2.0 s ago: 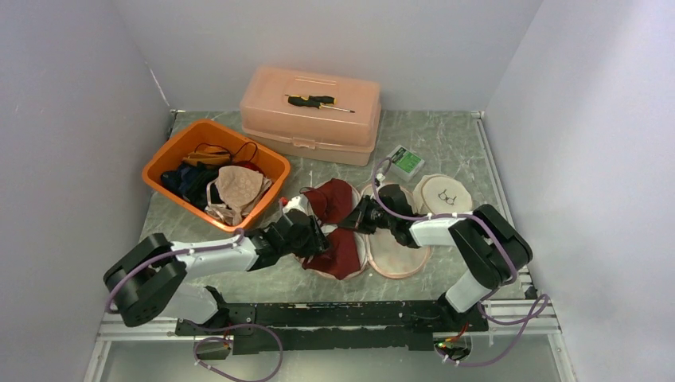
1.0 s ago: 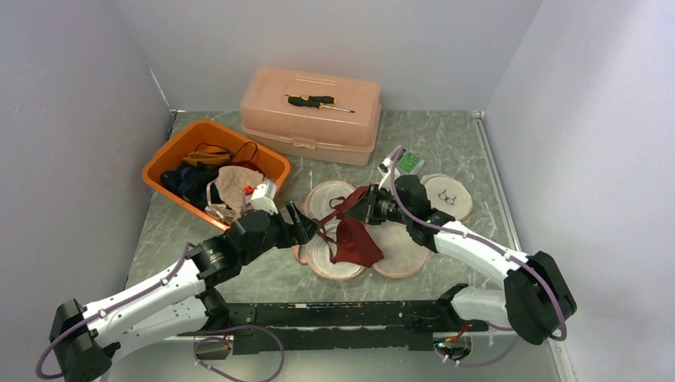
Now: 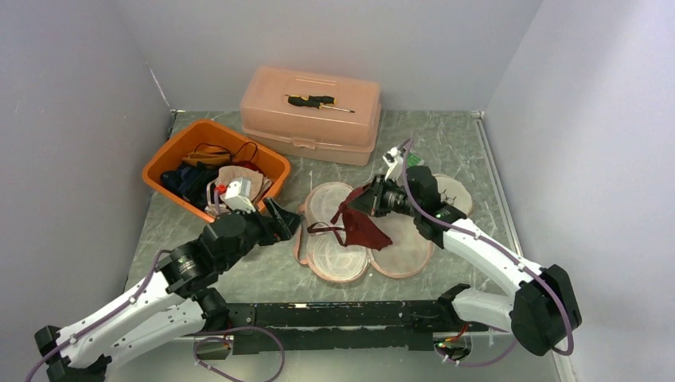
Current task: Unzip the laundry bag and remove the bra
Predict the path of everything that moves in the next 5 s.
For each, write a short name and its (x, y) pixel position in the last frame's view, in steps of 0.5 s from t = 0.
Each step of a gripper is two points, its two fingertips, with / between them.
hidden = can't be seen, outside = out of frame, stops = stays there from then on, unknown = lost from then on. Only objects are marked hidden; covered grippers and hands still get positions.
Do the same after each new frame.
dark red bra: (359, 222) (350, 220) (348, 229) (349, 232) (340, 220) (337, 225) (337, 236) (337, 244) stops
robot's left gripper: (279, 219)/(302, 215) (305, 218)/(323, 226) (319, 220)/(327, 238) (326, 223)/(331, 233) (284, 214)/(300, 217) (293, 231)/(313, 231) (297, 234)/(318, 233) (314, 235)/(334, 235) (330, 241)/(348, 233) (335, 246)/(353, 238) (343, 239)/(358, 233)
robot's right gripper: (349, 204)/(350, 204) (340, 196)/(340, 196) (349, 216)/(349, 215) (350, 218)/(350, 218) (333, 196)/(333, 196) (342, 237)/(346, 238) (346, 236)/(352, 238) (350, 242)/(352, 242) (352, 245)/(353, 245) stops

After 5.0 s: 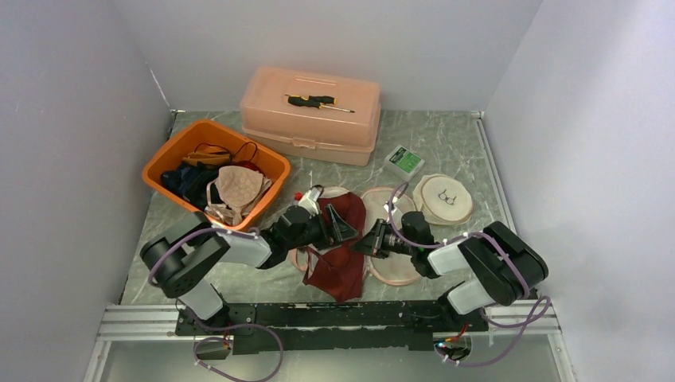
dark red bra: (336, 248) (337, 246) (340, 245) (343, 246) (345, 246) (345, 245) (346, 245) (339, 238) (302, 200) (242, 160) (214, 147)
robot's left gripper: (343, 239)/(358, 233) (347, 238)/(359, 233) (348, 243)/(359, 237) (352, 246)/(360, 241) (357, 245)/(360, 243) (356, 246)/(361, 243) (359, 244)/(359, 244) (362, 232)/(362, 232) (322, 195)/(322, 195) (254, 139)/(254, 139) (203, 136)/(203, 136)
robot's right gripper: (349, 248)/(350, 248) (349, 247)/(357, 250) (362, 245)/(368, 247) (363, 250)/(365, 251) (359, 248)/(362, 249) (365, 240)/(377, 242) (372, 242)/(385, 245) (379, 230)/(393, 231) (382, 228)/(396, 228) (378, 234)/(391, 234) (373, 238)/(385, 238)

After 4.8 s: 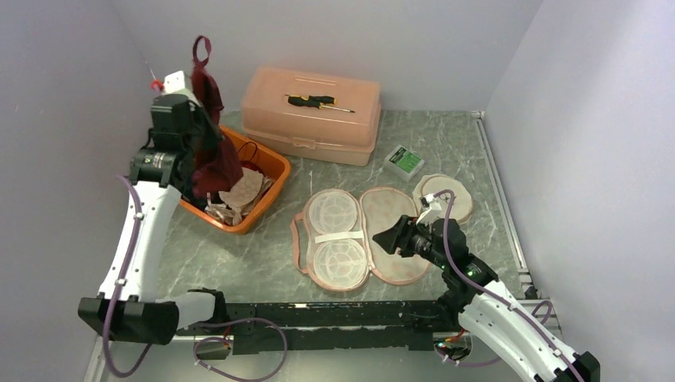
dark red bra: (213, 139) (216, 155) (219, 171) (223, 182) (225, 184) (226, 182) (224, 181) stops
robot's left gripper: (216, 128)/(216, 128) (214, 133)/(214, 133) (212, 138)/(212, 138) (222, 158)/(222, 158) (218, 180)/(224, 163) (197, 170)/(202, 162) (212, 170)/(212, 170) (215, 161)/(215, 160) (246, 174)/(246, 174) (238, 180)/(238, 180) (294, 201)/(311, 199)
robot's right gripper: (374, 236)/(387, 236) (374, 240)/(386, 240) (374, 240)/(386, 239) (374, 241)/(385, 240) (373, 241)/(385, 240) (373, 241)/(385, 240) (373, 245)/(385, 244) (375, 245)/(388, 243) (376, 240)/(389, 239) (383, 238)/(398, 238) (399, 226)/(421, 234)

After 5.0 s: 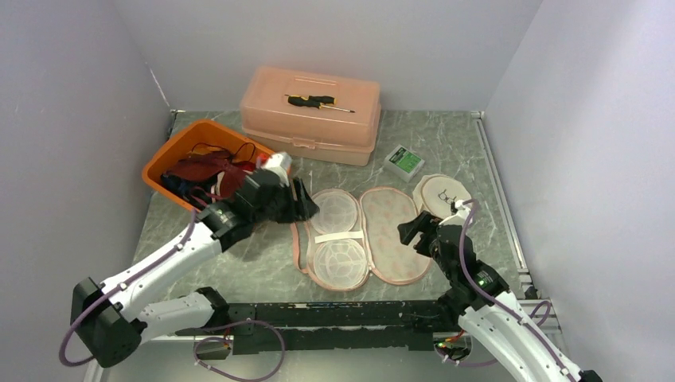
peach patterned mesh laundry bag: (365, 237) (365, 237) (365, 237) (365, 237) (365, 237) (363, 237) (360, 238) (354, 240) (351, 240) (348, 239) (344, 236)
robot's left gripper: (298, 208)/(316, 207) (296, 252)/(315, 249) (298, 251)/(313, 247) (283, 251)/(298, 247) (300, 236)/(321, 232) (305, 247)/(326, 246) (299, 245)/(316, 245) (290, 249)/(306, 248) (290, 250)/(305, 248) (288, 253)/(303, 251) (300, 238)/(320, 237)
robot's right gripper: (400, 226)/(422, 234) (410, 229)/(430, 243) (411, 231)/(430, 246) (413, 235)/(431, 251) (412, 228)/(430, 244) (410, 228)/(428, 242) (410, 232)/(428, 247) (408, 240)/(420, 251) (406, 241)/(413, 247) (407, 245)/(407, 245) (402, 220)/(403, 221)

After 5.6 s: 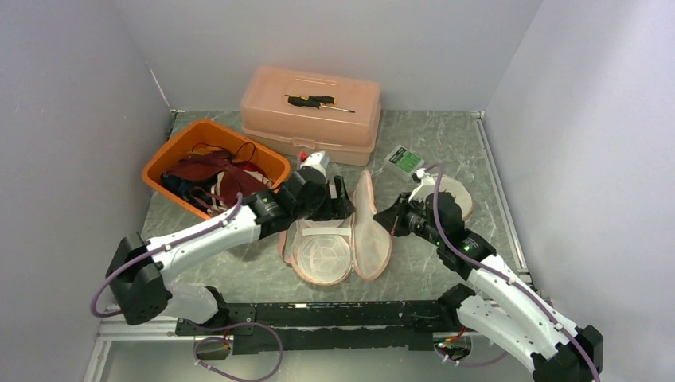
peach patterned mesh laundry bag: (339, 232) (339, 232) (338, 232) (336, 232) (335, 231) (330, 231) (325, 231) stops
robot's left gripper: (329, 210)/(354, 209) (345, 211)/(368, 205) (350, 207)/(372, 200) (358, 207)/(370, 203) (364, 207)/(364, 207) (340, 204)/(340, 204) (315, 216)/(315, 216) (313, 217)/(313, 217) (306, 212)/(306, 212) (302, 215)/(304, 215) (299, 220)/(302, 221)
robot's right gripper: (375, 216)/(376, 216) (372, 217)/(372, 217) (369, 218)/(369, 217) (368, 219)/(368, 219) (360, 220)/(378, 216) (359, 223)/(376, 220) (359, 232)/(375, 231) (361, 236)/(377, 234) (366, 238)/(380, 235) (365, 243)/(379, 240) (364, 244)/(378, 242)

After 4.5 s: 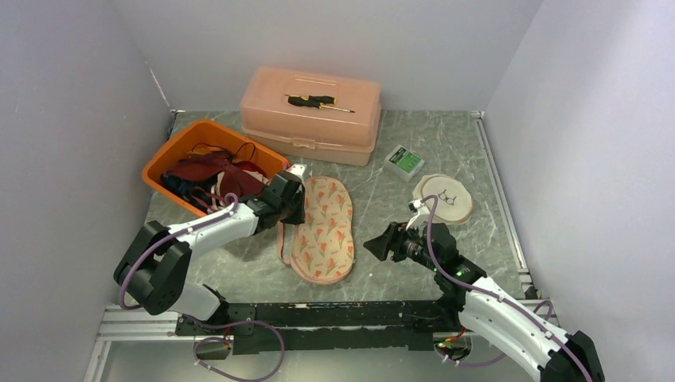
peach patterned mesh laundry bag: (322, 231) (322, 233) (322, 233) (322, 233) (321, 233) (319, 232) (319, 232) (319, 232) (333, 235) (363, 222) (362, 216)
robot's left gripper: (302, 215)/(304, 215) (299, 220)/(302, 221) (294, 225)/(301, 226) (306, 210)/(313, 211) (299, 232)/(303, 232) (295, 238)/(299, 238) (295, 239)/(298, 239) (295, 240)/(299, 240) (302, 239)/(307, 238) (301, 222)/(309, 221) (287, 227)/(295, 225)
robot's right gripper: (365, 243)/(379, 241) (364, 245)/(378, 242) (364, 244)/(378, 241) (362, 243)/(376, 240) (361, 242)/(374, 242) (353, 234)/(370, 236) (335, 224)/(351, 226) (331, 229)/(336, 229) (354, 232)/(355, 232) (383, 225)/(384, 226) (371, 227)/(371, 228)

